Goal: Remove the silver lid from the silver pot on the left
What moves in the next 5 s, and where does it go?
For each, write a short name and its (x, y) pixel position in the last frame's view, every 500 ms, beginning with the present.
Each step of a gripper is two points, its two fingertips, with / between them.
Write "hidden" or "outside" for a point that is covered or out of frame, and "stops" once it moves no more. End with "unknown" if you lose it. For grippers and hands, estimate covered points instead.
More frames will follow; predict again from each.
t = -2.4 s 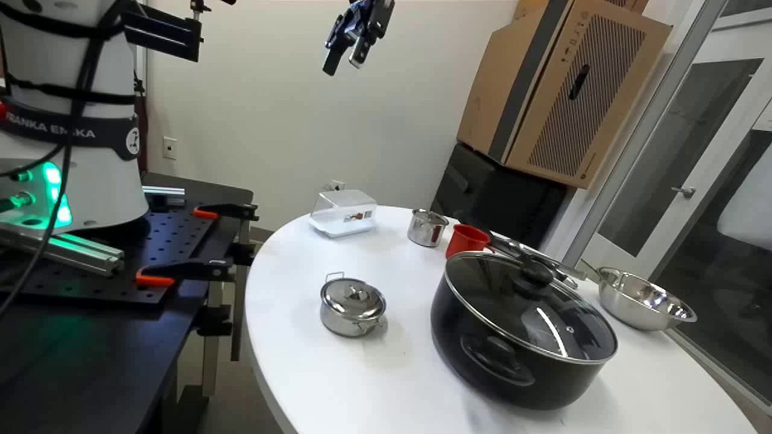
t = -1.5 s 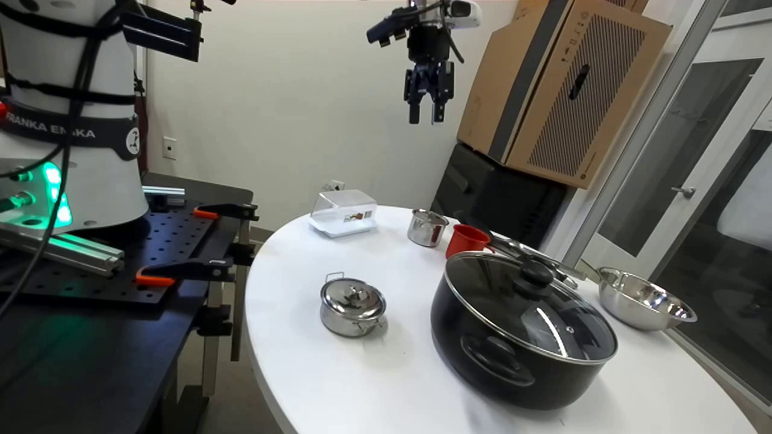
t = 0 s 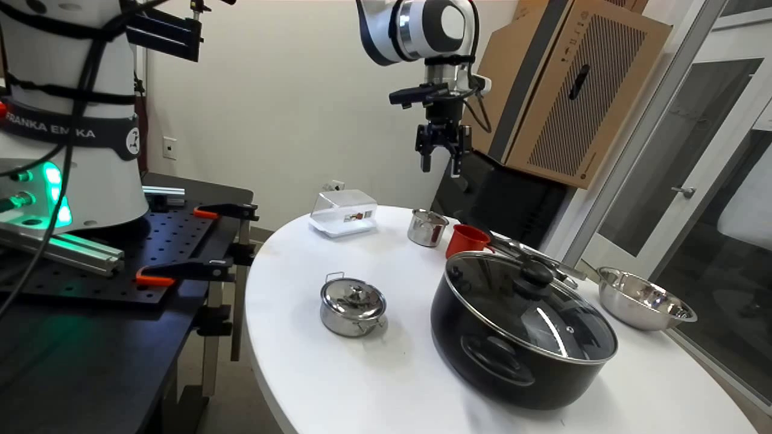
gripper: (454, 177)/(427, 173) (455, 197)/(431, 190) (455, 203)/(431, 194) (445, 209)/(422, 199) (447, 214)/(425, 203) (445, 222)/(424, 210) (448, 220)/(427, 209) (445, 217)/(424, 206) stops

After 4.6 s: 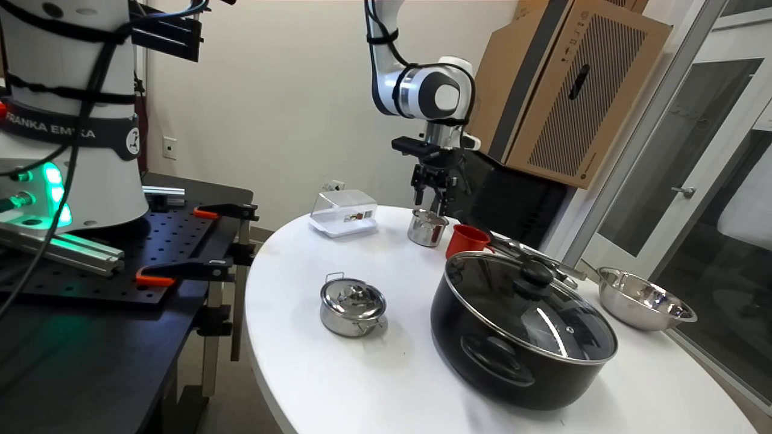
small silver lid: (429, 216) (429, 216) (430, 216) (431, 216) (436, 213) (437, 208) (419, 208) (400, 219) (401, 238) stops
gripper: (440, 217)/(419, 205) (441, 217)/(421, 206) (437, 219)/(424, 212) (431, 217)/(430, 216) (430, 215)/(430, 215) (442, 201)/(442, 201) (418, 205)/(418, 205) (400, 217)/(399, 217) (398, 236)/(398, 236) (403, 243)/(402, 243) (411, 245)/(398, 240)

